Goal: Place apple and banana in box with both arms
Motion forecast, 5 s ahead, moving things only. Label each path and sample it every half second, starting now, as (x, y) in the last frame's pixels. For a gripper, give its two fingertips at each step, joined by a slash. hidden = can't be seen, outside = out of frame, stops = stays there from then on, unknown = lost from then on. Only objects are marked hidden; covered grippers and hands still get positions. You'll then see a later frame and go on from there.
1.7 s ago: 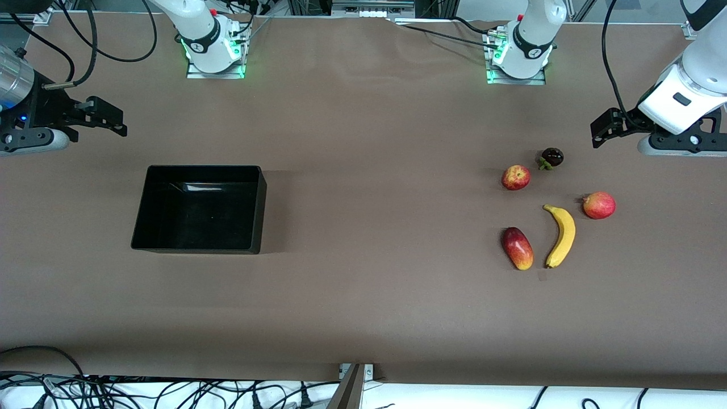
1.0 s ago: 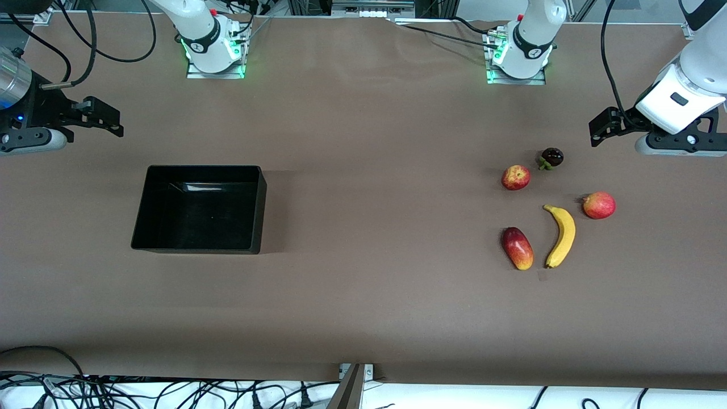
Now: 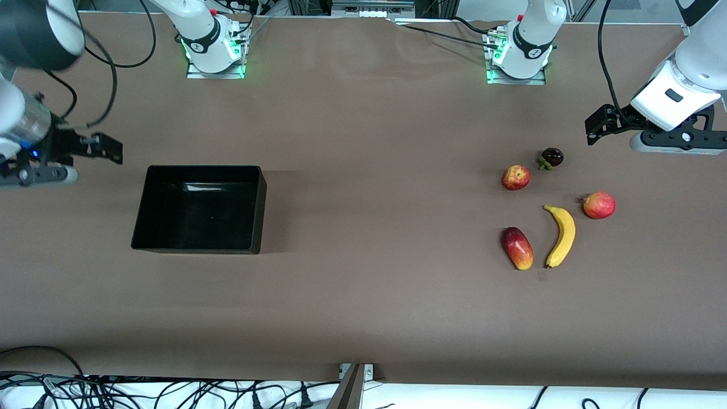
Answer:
black box: (200, 209) (200, 209) (200, 209) (204, 214) (209, 220) (233, 222) (325, 208) (411, 195) (435, 191) stops
robot's left gripper: (591, 141)/(637, 143) (590, 139)/(637, 141) (588, 141)/(636, 143) (588, 141)/(635, 144) (588, 141)/(635, 143) (588, 141)/(635, 144) (588, 141)/(635, 144) (588, 141)/(635, 143) (586, 136)/(633, 138) (570, 139)/(613, 142) (537, 171)/(573, 175)
robot's right gripper: (73, 162)/(118, 160) (89, 204)/(127, 205) (120, 204)/(152, 207) (139, 198)/(157, 200) (142, 204)/(144, 204) (165, 218)/(167, 218) (264, 205)/(266, 205) (352, 184)/(354, 184) (376, 182)/(378, 182) (373, 185)/(379, 185) (343, 200)/(373, 200)

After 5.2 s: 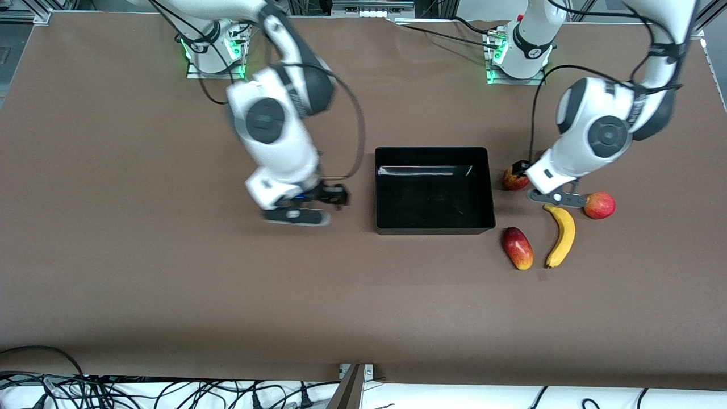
red-yellow apple: (516, 177) hidden hidden (525, 170) hidden hidden hidden hidden (452, 170) stops
robot's left gripper: (519, 176)/(552, 180) (506, 177)/(536, 182) (501, 176)/(528, 182) (509, 176)/(529, 182) (481, 166)/(503, 173) (448, 173)/(467, 179) (441, 171)/(459, 176) (438, 171)/(466, 178) (500, 182)/(534, 193) (554, 218)/(581, 238) (554, 229)/(575, 247)
robot's right gripper: (301, 204)/(336, 207) (190, 183)/(231, 185) (114, 149)/(152, 149) (92, 138)/(134, 137) (86, 134)/(130, 134) (76, 135)/(121, 135) (68, 140)/(114, 141) stops

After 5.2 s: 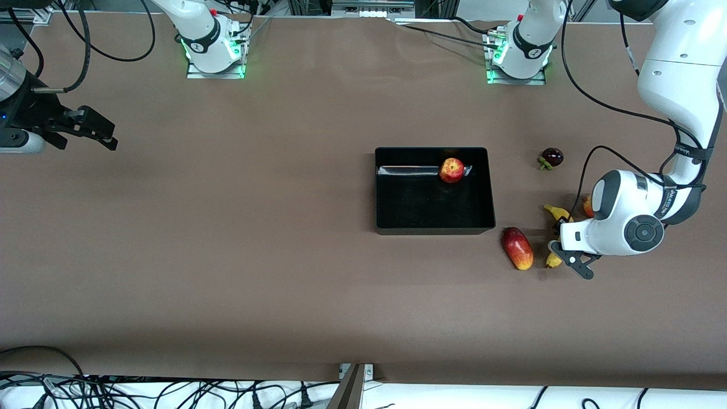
yellow banana: (562, 235) (563, 226) (542, 203) (453, 183) (419, 180) (416, 184) stops
robot's left gripper: (557, 232)/(573, 245) (563, 233)/(572, 240) (538, 207)/(549, 212) (450, 181)/(462, 183) (421, 183)/(432, 185) (416, 187)/(427, 189) (412, 186)/(428, 189) (427, 193)/(460, 197) (507, 184)/(547, 194) (591, 162)/(639, 169) (600, 149)/(647, 149)

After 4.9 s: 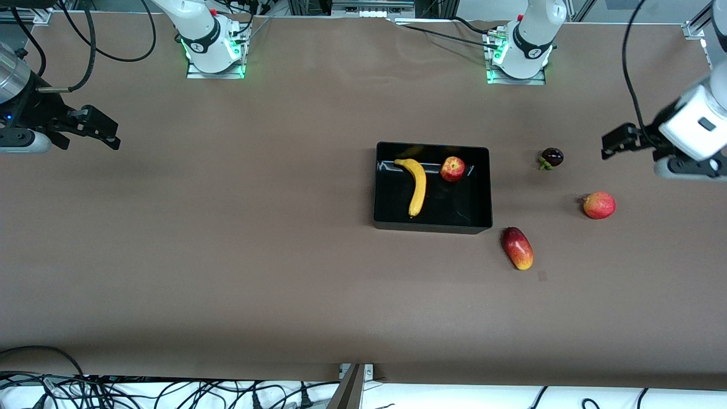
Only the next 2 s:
robot's left gripper: (604, 155)/(651, 156) (594, 137)/(640, 135) (595, 138)/(640, 136) (603, 141)/(647, 138) (600, 142)/(645, 139)

